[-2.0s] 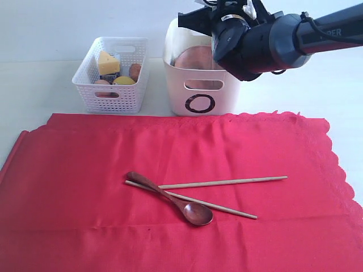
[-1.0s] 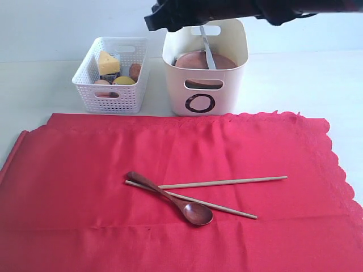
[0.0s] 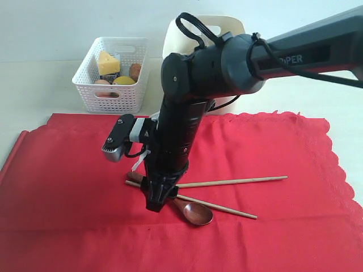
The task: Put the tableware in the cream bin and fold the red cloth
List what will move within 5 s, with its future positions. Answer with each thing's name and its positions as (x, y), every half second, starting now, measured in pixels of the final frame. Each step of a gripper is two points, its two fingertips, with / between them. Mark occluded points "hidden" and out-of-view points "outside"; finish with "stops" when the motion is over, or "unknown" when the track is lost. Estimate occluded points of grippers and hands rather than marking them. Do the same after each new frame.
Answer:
dark wooden spoon: (175, 201) (176, 192) (175, 184) (173, 177) (173, 181) (173, 187) (172, 180) (167, 154) (169, 88) (198, 32) (209, 45)
wooden chopstick: (191, 199) (191, 195) (190, 188) (188, 182) (188, 184) (189, 189) stops
wooden chopstick: (223, 182) (225, 188) (227, 187) (227, 184) (226, 187) (226, 191) (225, 192) (224, 188) stops
robot's right gripper: (152, 210)/(160, 184) (157, 203)/(163, 181) (159, 188)/(161, 181) (155, 177)/(157, 170) (157, 190)/(160, 180) (149, 179)/(156, 159) (155, 189)/(160, 174) (155, 177)/(157, 172) (141, 68)/(144, 63) outside (198, 12)/(208, 10)

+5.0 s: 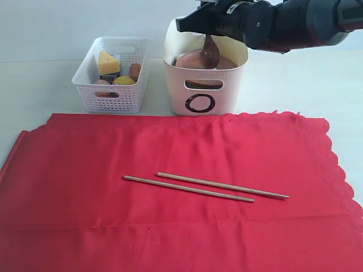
dark wooden spoon: (209, 45) (209, 57) (201, 58) (201, 58) (201, 58) (201, 58) (201, 58) (201, 58) hidden (201, 58) (201, 58)
wooden chopstick: (189, 189) (189, 189) (189, 189) (189, 189) (189, 189) (188, 189) (187, 191) (188, 188) (172, 104) (192, 24) (194, 28)
wooden chopstick: (223, 185) (223, 185) (223, 185) (223, 185) (223, 185) (222, 188) (219, 194) (220, 192) (203, 123) (201, 40) (199, 34)
robot's right gripper: (198, 12)/(208, 10) (187, 32)/(215, 25) (186, 7)/outside (185, 76)/(211, 58) (179, 181)/(190, 150) (185, 203)/(193, 172) (186, 198)/(188, 187) (186, 195)/(188, 187) (164, 115)/(169, 107) outside outside

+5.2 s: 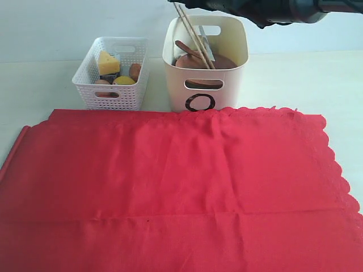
red scalloped cloth: (179, 193) (179, 193) (179, 193) (179, 193) (179, 193) (179, 193) (179, 193) (180, 193) (181, 194) (180, 194) (171, 194)
robot's left gripper: outside outside outside outside outside outside outside outside/(35, 172) (5, 173)/(49, 168) (32, 170)/(41, 169) (8, 169)/(10, 169)
robot's right gripper: outside outside (221, 53)/(235, 47) (227, 119)/(227, 119) (218, 155)/(218, 155) (220, 173)/(220, 173) (213, 190)/(213, 189) (210, 189)/(211, 189) (210, 189)/(211, 189) (210, 189)/(211, 189) (211, 178)/(211, 178)

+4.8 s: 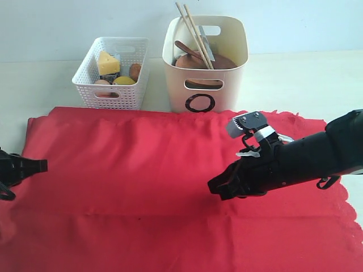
red scalloped cloth: (179, 194) (158, 193) (151, 186) (158, 181) (177, 184) (187, 191) (197, 198) (201, 200) (201, 199) (235, 201) (240, 202)
robot's left gripper: (29, 169)/(31, 169) outside (20, 117)/(22, 117) (112, 95)/(114, 96) (196, 142)/(198, 143) (196, 149)/(198, 150) (210, 146)/(214, 148) (188, 119)/(247, 142) (114, 166)/(115, 166) (183, 202)/(183, 203) (242, 250)/(243, 251)
robot's right gripper: (210, 189)/(210, 189) (229, 183)/(229, 183) (219, 181)/(219, 181) (213, 181)/(214, 181) (208, 183)/(209, 183) (233, 172)/(234, 172) (316, 82)/(316, 82) (321, 84)/(321, 84) (316, 86)/(316, 86) (313, 88)/(314, 88) (313, 88)/(314, 88)

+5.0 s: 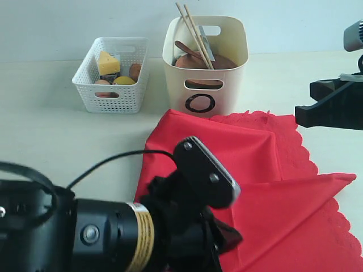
red scalloped cloth: (240, 202) (240, 202) (240, 202) (241, 201) (246, 198) (253, 195) (260, 192) (282, 189) (314, 185) (323, 178) (316, 169)
robot's left gripper: (242, 250)/(243, 251) (164, 180)/(191, 199) (181, 205)/(183, 207) (274, 268)/(275, 271) outside (180, 179)/(181, 181) (61, 149)/(62, 149) (48, 147)/(49, 148) (48, 147)/(49, 147) (49, 152)/(49, 153) (50, 153)/(51, 153)
robot's right gripper: (313, 88)/(314, 88) (311, 91)/(311, 91) (309, 96)/(309, 96) (309, 96)/(309, 96) (309, 96)/(309, 96) (266, 134)/(266, 134) (249, 181)/(249, 181) (356, 145)/(356, 145) (298, 128)/(299, 128) (323, 138)/(323, 138) (325, 102)/(325, 102)

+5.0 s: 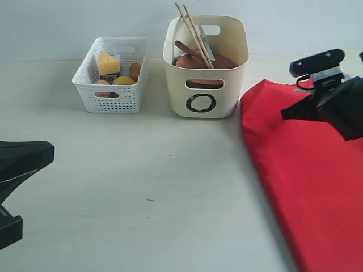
silver table knife: (208, 46) (206, 46) (201, 45) stops
red scalloped cloth: (316, 169) (314, 158) (308, 131) (306, 126) (303, 110) (299, 103) stops
robot's left gripper: (50, 153)/(51, 153) (50, 152)/(51, 153) (51, 152)/(51, 152) (51, 152)/(51, 152) (51, 152)/(51, 152) (46, 147)/(46, 147) outside outside outside outside outside
robot's right gripper: (325, 102)/(325, 102) (308, 119)/(308, 119) (273, 88)/(273, 88) (296, 96)/(296, 96) (289, 95)/(289, 95) (299, 70)/(299, 70) outside (342, 57)/(342, 57) stops

